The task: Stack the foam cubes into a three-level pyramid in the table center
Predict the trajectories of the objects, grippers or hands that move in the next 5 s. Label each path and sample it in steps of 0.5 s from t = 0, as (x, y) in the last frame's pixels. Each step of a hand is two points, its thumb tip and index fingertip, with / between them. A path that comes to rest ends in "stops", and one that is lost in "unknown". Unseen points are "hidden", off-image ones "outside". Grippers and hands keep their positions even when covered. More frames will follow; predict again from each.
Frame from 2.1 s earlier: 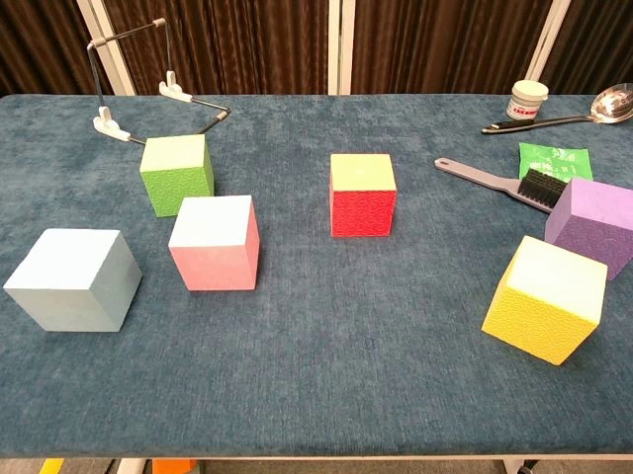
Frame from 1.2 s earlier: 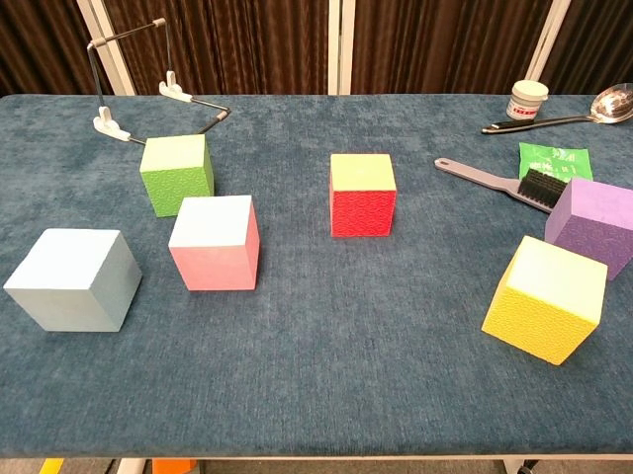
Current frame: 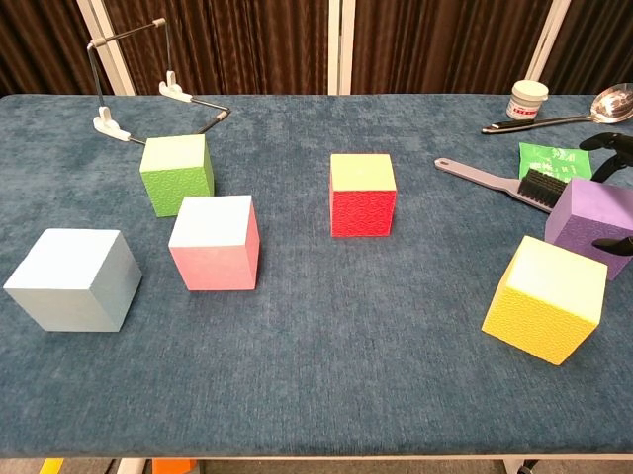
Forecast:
purple foam cube: (596, 226) (595, 217) (555, 177) (494, 171) (461, 179) (428, 185) (427, 186) (427, 192) (421, 192) stops
right robot hand: (593, 243)/(581, 146) (594, 226)/(584, 135) (561, 182)/(529, 93) (504, 176)/(453, 97) (468, 185)/(420, 105) (431, 193)/(388, 113) (429, 194)/(388, 115) (429, 199)/(388, 121) (422, 199)/(383, 121) stops

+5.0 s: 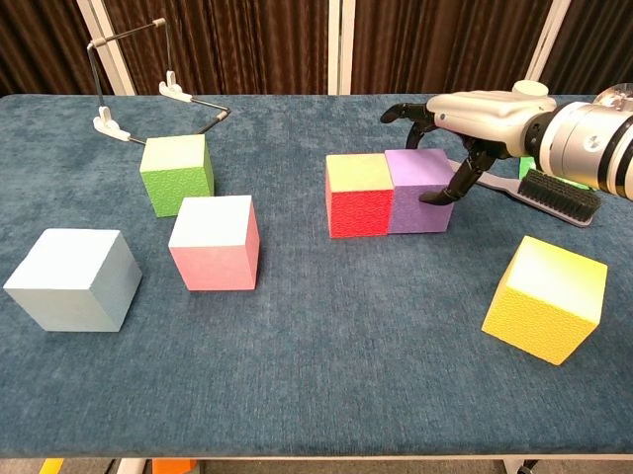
pink foam cube: (217, 243) (217, 243) (217, 243) (217, 243) (217, 243) (217, 243) (217, 243) (217, 243) (218, 241) (241, 185) (279, 178)
left robot hand: outside outside outside outside (37, 117)/(20, 8) (123, 225)/(157, 99) (204, 259)/(234, 140) (217, 264)/(242, 151) (223, 261)/(245, 155) (246, 203)/(264, 94) (286, 193)/(308, 94)
right robot hand: (420, 199)/(381, 120) (419, 200)/(381, 123) (428, 197)/(385, 114) (447, 167)/(408, 75) (545, 65)/(539, 0) (585, 47)/(593, 0) (605, 49)/(618, 0) (614, 52)/(626, 0) (608, 58)/(623, 0) (621, 62)/(631, 0) outside

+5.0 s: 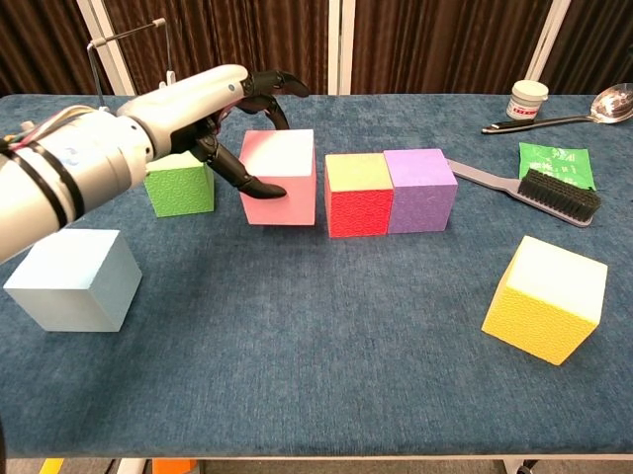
pink foam cube: (279, 178) (290, 188) (296, 189) (297, 194) (296, 195) (299, 196) (306, 197) stops
left robot hand: (286, 193)/(308, 94) (297, 196)/(308, 113) (304, 194)/(313, 116) (306, 202)/(314, 121) (305, 203)/(312, 124) (309, 204)/(315, 124) (315, 203)/(319, 128) (315, 202)/(322, 127) (314, 200)/(322, 119) (255, 183)/(263, 98) (117, 169)/(120, 80)

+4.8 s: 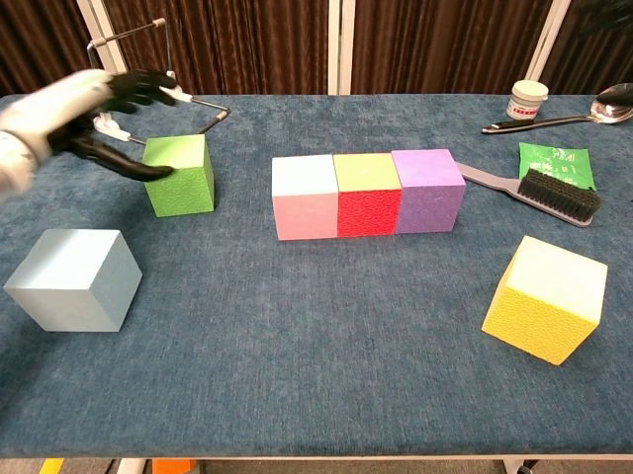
green foam cube: (179, 176) (179, 176) (179, 176) (179, 176) (179, 176) (179, 176) (179, 176) (179, 176) (179, 176) (179, 176) (187, 154)
left robot hand: (172, 171)/(178, 84) (35, 167)/(33, 73) outside outside outside outside outside (116, 144)/(129, 55) (155, 172)/(173, 95) (169, 183)/(186, 111) (181, 160)/(195, 85)
right robot hand: (598, 100)/(579, 30) (522, 156)/(497, 81) (481, 168)/(454, 102) (461, 174)/(432, 109) (461, 176)/(425, 108) (484, 149)/(460, 85) (556, 72)/(553, 32) (611, 29)/(621, 0) (619, 41)/(631, 0) (613, 57)/(628, 0) (621, 47)/(631, 0)

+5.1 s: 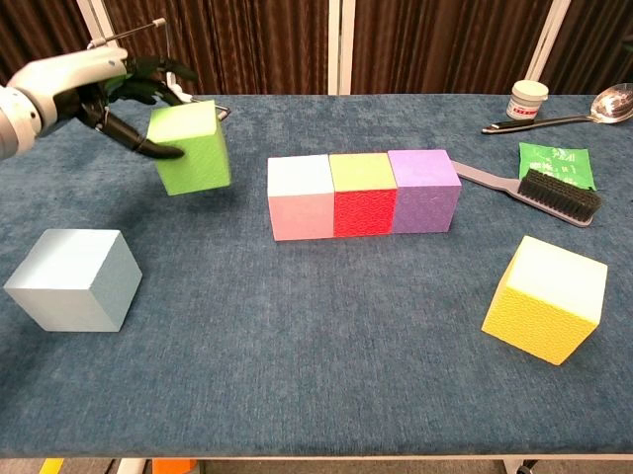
green foam cube: (189, 148) (231, 106) (301, 120) (319, 134) (320, 144) (318, 144) (322, 144) stops
left robot hand: (183, 153)/(197, 78) (228, 106)/(233, 28) (301, 120)/(300, 43) (323, 136)/(320, 57) (322, 150)/(325, 68) (319, 149)/(325, 67) (322, 149)/(330, 69) (324, 147)/(332, 68) (324, 149)/(332, 71) stops

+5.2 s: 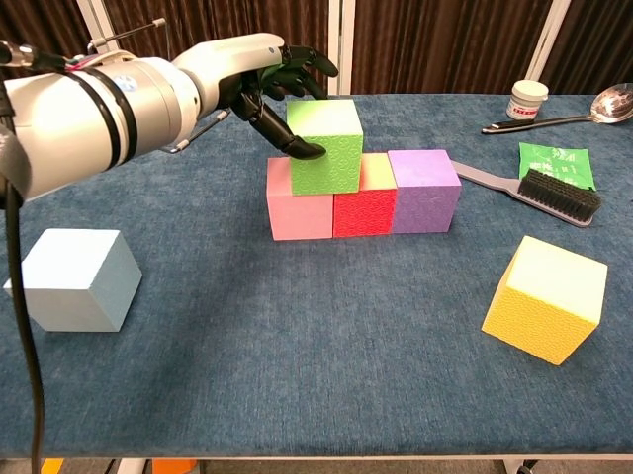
yellow foam cube: (546, 298) (546, 298) (546, 298) (546, 298) (546, 298) (545, 298) (551, 261) (557, 168) (491, 119) (426, 131) (428, 117)
left robot hand: (324, 152)/(336, 74) (298, 133)/(310, 50) (200, 104)/(213, 12) outside outside outside outside outside outside outside outside
right robot hand: outside outside outside (631, 186)/(588, 114) (628, 260)/(514, 185) (610, 298)/(481, 228) (607, 267)/(486, 190) (616, 168)/(511, 73) (521, 124)/(450, 36) (441, 133)/(389, 56) (438, 117)/(396, 40)

